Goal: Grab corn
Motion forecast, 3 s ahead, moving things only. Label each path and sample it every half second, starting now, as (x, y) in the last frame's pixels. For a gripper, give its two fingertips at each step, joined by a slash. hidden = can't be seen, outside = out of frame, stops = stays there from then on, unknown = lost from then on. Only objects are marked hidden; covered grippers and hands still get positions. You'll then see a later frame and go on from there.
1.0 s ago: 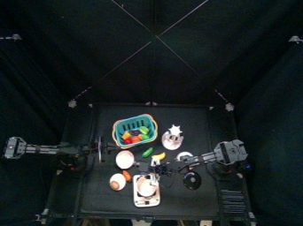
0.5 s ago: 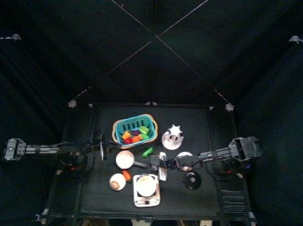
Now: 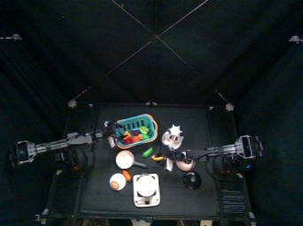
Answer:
left gripper: (126, 138)/(125, 132) (134, 136)/(131, 131) (135, 136)/(133, 131) (137, 136)/(135, 130) stops

